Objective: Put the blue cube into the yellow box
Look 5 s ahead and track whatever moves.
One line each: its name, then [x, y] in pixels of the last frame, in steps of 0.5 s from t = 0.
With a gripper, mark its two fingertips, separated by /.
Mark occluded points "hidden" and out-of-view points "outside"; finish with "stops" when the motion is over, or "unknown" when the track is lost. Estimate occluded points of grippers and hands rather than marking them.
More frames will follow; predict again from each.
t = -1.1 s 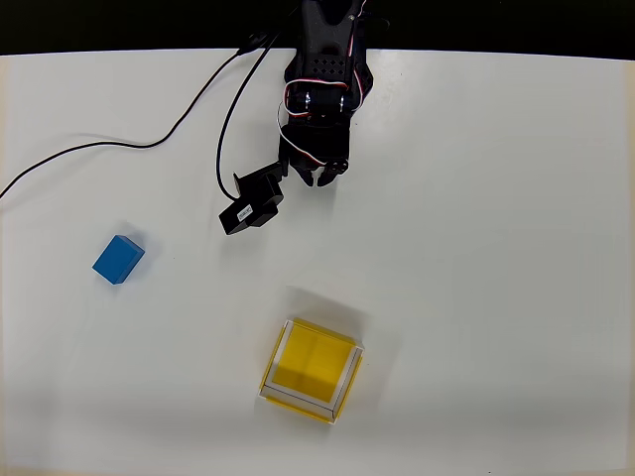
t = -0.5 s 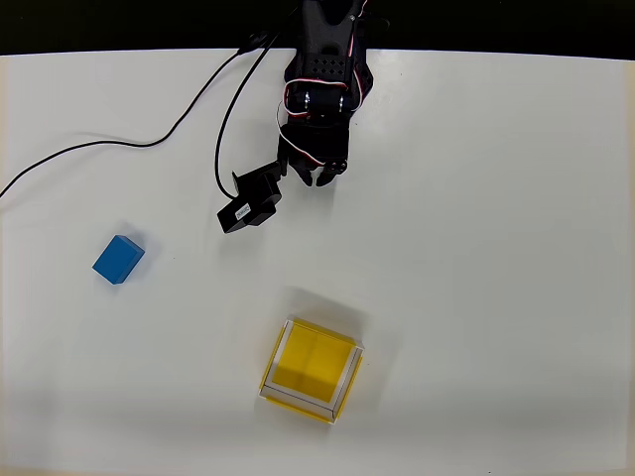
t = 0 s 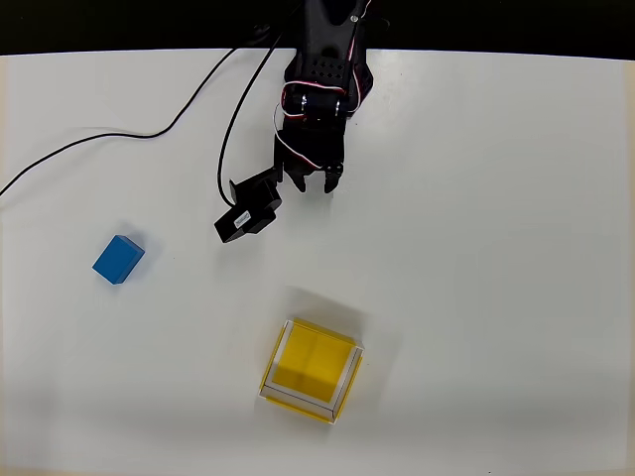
blue cube: [118, 260] [118, 260] [118, 260] [118, 260] [118, 260] [118, 260] [118, 260] [118, 260] [119, 262] [118, 279] [171, 328]
gripper: [305, 189]/[317, 189] [227, 236]/[265, 254] [133, 227]/[179, 283] [103, 226]/[142, 287] [100, 232]/[138, 290] [97, 240]/[133, 296] [96, 246]/[126, 294] [97, 253]/[122, 289] [115, 254]/[131, 273] [111, 262]/[127, 280] [137, 324]/[161, 342]

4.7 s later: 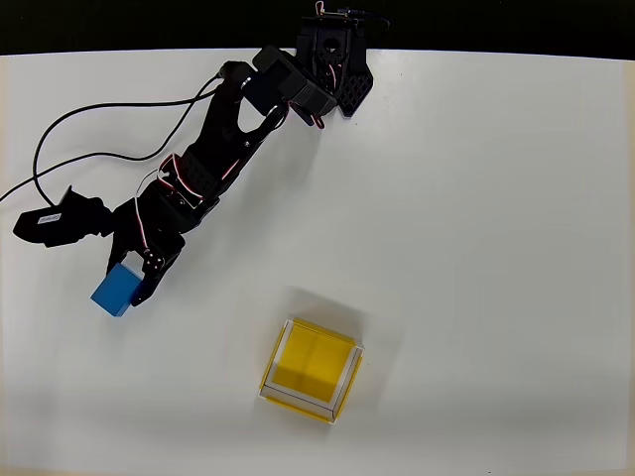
blue cube: [117, 290] [206, 353] [302, 351] [300, 377] [302, 377] [308, 372] [312, 363] stops
gripper: [109, 283]/[127, 302] [184, 352]/[213, 366] [288, 349]/[318, 356] [288, 372]/[316, 380] [290, 371]/[317, 378] [291, 371]/[317, 376] [290, 372]/[326, 376] [291, 361]/[311, 362] [299, 277]/[299, 277] [301, 240]/[301, 240] [309, 186]/[309, 186]

